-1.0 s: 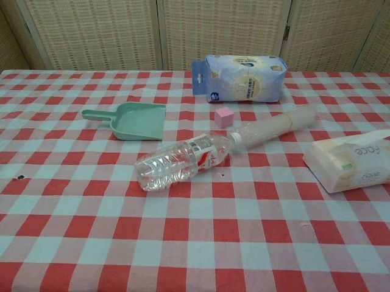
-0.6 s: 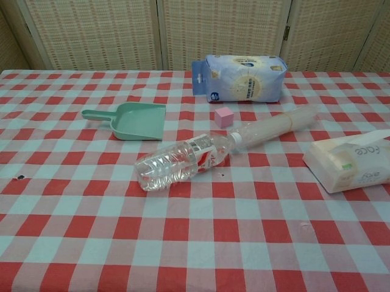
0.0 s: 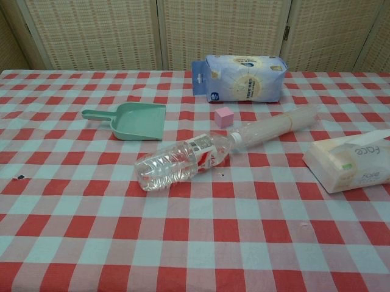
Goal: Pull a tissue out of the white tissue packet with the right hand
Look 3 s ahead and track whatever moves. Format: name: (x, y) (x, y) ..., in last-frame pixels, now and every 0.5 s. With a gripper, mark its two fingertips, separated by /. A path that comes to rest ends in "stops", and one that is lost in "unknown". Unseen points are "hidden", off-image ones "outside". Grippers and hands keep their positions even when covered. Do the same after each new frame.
white tissue: (367, 139) (367, 139) (368, 139) (367, 119) (375, 75) (363, 51) (358, 41)
right gripper: outside (377, 112)/(389, 131) (386, 130)/(389, 133) outside outside outside outside

